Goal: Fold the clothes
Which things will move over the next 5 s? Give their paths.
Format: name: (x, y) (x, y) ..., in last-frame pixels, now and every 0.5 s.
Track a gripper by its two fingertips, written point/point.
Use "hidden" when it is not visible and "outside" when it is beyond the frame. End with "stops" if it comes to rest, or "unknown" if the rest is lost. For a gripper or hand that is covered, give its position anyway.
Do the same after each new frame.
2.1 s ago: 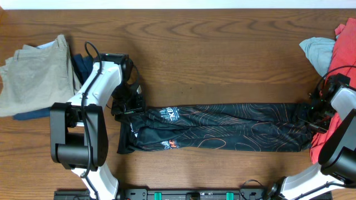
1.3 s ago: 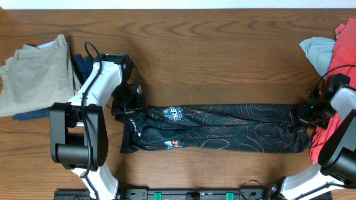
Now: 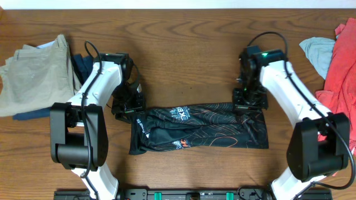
robot's right gripper: (241, 115)/(241, 115) (219, 119)/(232, 119) (231, 119)/(244, 118) (230, 131)/(241, 131) (231, 134)/(231, 134) (200, 133)/(205, 132) (212, 117)/(220, 115) (205, 112)/(214, 111) (206, 114)/(206, 114) (197, 118)/(207, 116) (215, 122)/(226, 121)

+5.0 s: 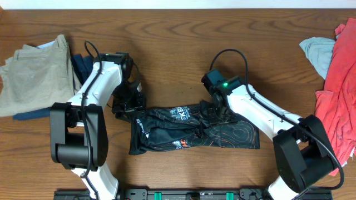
black patterned jersey: (194, 128) (194, 128) (194, 128) (194, 128) (194, 128) (190, 126) (179, 122) (171, 119) (180, 122) (197, 127) (194, 126)
robot's left gripper: (132, 120)/(146, 118) (132, 120)/(146, 118) (132, 120)/(146, 118) (131, 120)/(147, 118) (129, 130)/(149, 127) (136, 137)/(149, 134) (144, 130)/(144, 130) (116, 105)/(117, 105) (163, 110)/(164, 110) (189, 124)/(189, 124) (172, 117)/(172, 118)
robot's right gripper: (215, 122)/(226, 121) (212, 127)/(220, 125) (194, 141)/(202, 139) (193, 143)/(200, 140) (208, 127)/(220, 125) (210, 126)/(222, 124) (233, 119)/(246, 119) (256, 115)/(269, 117) (258, 115)/(272, 117) (257, 115)/(271, 117) (241, 118)/(241, 118)

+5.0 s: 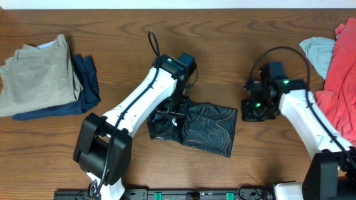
black patterned jersey: (194, 126) (191, 124) (196, 126) (205, 129) (205, 129) (208, 129) (206, 129) stops
robot's left gripper: (172, 117)/(172, 118) (161, 106)/(162, 106) (179, 114)/(179, 114) (203, 121)/(203, 121) (205, 126)/(206, 126) (214, 124)/(217, 125) (197, 122)/(213, 129) (150, 91)/(169, 91) (146, 89)/(164, 89) stops
robot's right gripper: (241, 118)/(241, 118) (227, 129)/(227, 129) (227, 130)/(227, 130) (227, 130)/(227, 130) (236, 117)/(241, 117) (248, 115)/(253, 116) (245, 115)/(252, 116) (219, 113)/(226, 112) (216, 116)/(219, 116) (236, 118)/(236, 118) (222, 114)/(231, 115)

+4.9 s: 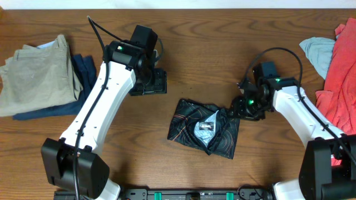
black patterned jersey: (205, 128) (205, 128) (206, 128) (215, 129) (216, 130) (216, 130) (216, 130) (217, 131) (218, 133) stops
robot's left gripper: (146, 90)/(164, 89) (146, 90)/(164, 89) (146, 90)/(164, 89) (146, 90)/(164, 90) (144, 92)/(166, 91) (143, 96)/(166, 96) stops
robot's right gripper: (226, 115)/(236, 116) (215, 117)/(221, 118) (227, 124)/(227, 124) (248, 133)/(252, 134) (251, 121)/(258, 122) (221, 130)/(227, 130) (221, 144)/(221, 144) (216, 148)/(227, 147) (216, 141)/(216, 141) (222, 152)/(233, 152) (238, 148)/(249, 148)

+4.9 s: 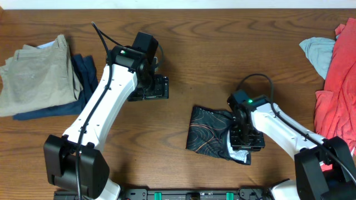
black patterned jersey: (219, 134) (219, 134) (219, 134) (219, 135) (216, 134) (206, 131) (212, 132) (212, 132) (212, 134) (208, 130) (183, 104)
robot's left gripper: (143, 96)/(166, 95) (152, 96)/(177, 96) (171, 95)/(192, 99) (198, 100)/(216, 110) (187, 121)/(205, 129) (179, 137)/(198, 142) (180, 115)/(202, 121) (193, 97)/(211, 104) (207, 112)/(223, 119) (215, 121)/(216, 121) (200, 106)/(200, 106)
robot's right gripper: (237, 150)/(248, 151) (238, 139)/(250, 140) (247, 133)/(249, 133) (242, 154)/(242, 154) (239, 146)/(239, 146) (236, 122)/(236, 122) (241, 107)/(245, 108) (248, 118)/(252, 118) stops

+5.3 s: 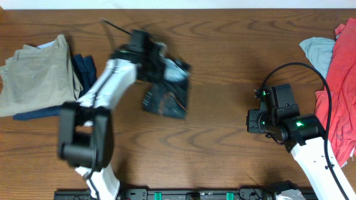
black patterned jersey: (168, 89) (116, 60) (95, 54) (56, 66) (51, 70) stops
robot's left gripper: (159, 71)/(160, 71) (109, 46)/(110, 46) (76, 39)/(77, 39) (22, 59)/(27, 55) (6, 75)/(27, 56) (54, 55)/(76, 42) (144, 83)/(166, 81) (140, 114)/(164, 114) (134, 124)/(161, 126) (119, 120)/(149, 126) (111, 122)/(142, 128)
robot's right gripper: (250, 118)/(254, 119) (251, 117)/(255, 118) (253, 116)/(259, 117) (254, 116)/(259, 116) (253, 116)/(259, 117) (238, 109)/(261, 111) (228, 99)/(254, 100) (231, 115)/(257, 116) (234, 125)/(260, 129) (242, 120)/(270, 121) (248, 132)/(277, 134)

